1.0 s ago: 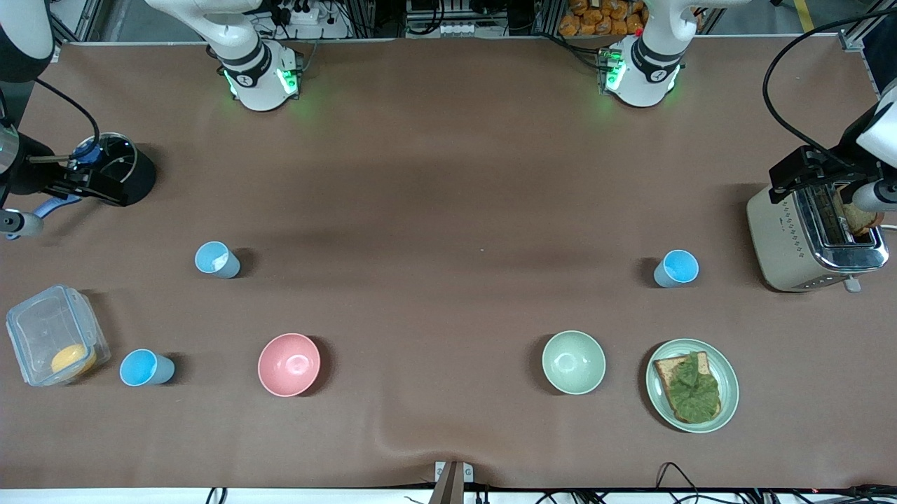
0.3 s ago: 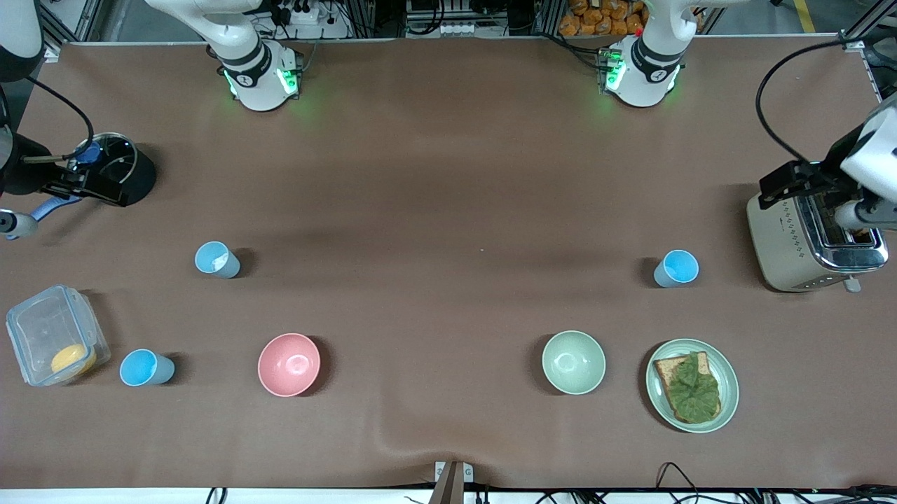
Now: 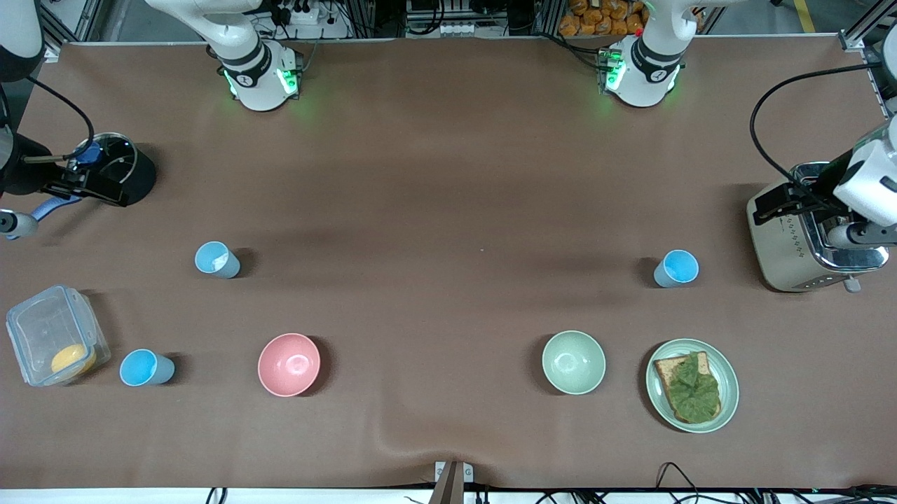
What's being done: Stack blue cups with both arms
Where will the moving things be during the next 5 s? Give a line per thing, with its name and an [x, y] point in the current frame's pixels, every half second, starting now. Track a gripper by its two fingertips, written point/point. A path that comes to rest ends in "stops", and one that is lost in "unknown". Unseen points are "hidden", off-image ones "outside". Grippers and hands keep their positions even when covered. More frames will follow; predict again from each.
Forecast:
pale blue cup: [217, 259] [217, 259] [217, 259] [217, 259] [217, 259] [217, 259] [219, 259] [223, 258] [231, 257] [258, 254] [306, 248]
bright blue cup: [676, 269] [676, 269] [676, 269] [676, 269] [676, 269] [676, 269] [667, 268] [650, 266] [632, 264] [612, 262] [604, 261]
robot's left gripper: [757, 221]/[812, 219] [727, 232]/[777, 230] [701, 239]/[747, 238] [688, 259]/[728, 256] [677, 264]/[716, 261] [676, 268]/[702, 266] [685, 271]/[686, 271] [683, 281]/[684, 281] [645, 267]/[646, 267] [617, 262]/[618, 262] [618, 263]/[619, 263]
robot's right gripper: [74, 195]/[126, 202] [74, 195]/[126, 202] [74, 195]/[126, 201] [75, 194]/[127, 201] [140, 214]/[187, 216] [202, 248]/[241, 249] [216, 247]/[253, 248] [233, 248]/[245, 248] [234, 252]/[235, 252] [245, 249]/[246, 249] [319, 239]/[320, 239]

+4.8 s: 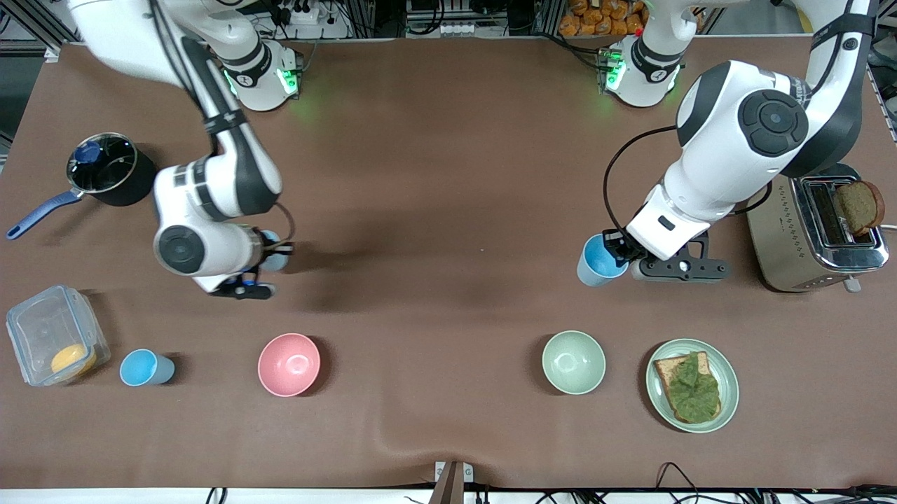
pale blue cup: [272, 252] [345, 244] [384, 242] [392, 244] stops
bright blue cup: [601, 260] [606, 261] [608, 262] [602, 261] [493, 234] [406, 228] [390, 233] stops
robot's left gripper: [618, 263]/[619, 263] [620, 264]/[621, 264] [625, 265]/[626, 265] [623, 264]/[624, 264] [514, 230]/[515, 230] [416, 224]/[417, 224] [399, 225]/[400, 225] [399, 238]/[417, 234] [509, 267]/[558, 249] [667, 260]/[726, 254] [718, 231]/[776, 230]
robot's right gripper: [278, 246]/[279, 246] [366, 233]/[368, 233] [402, 238]/[405, 239] [368, 241]/[398, 250] [258, 256]/[300, 262] [170, 252]/[213, 252] [137, 216]/[182, 217] [96, 199]/[143, 202] [77, 188]/[127, 191] stops

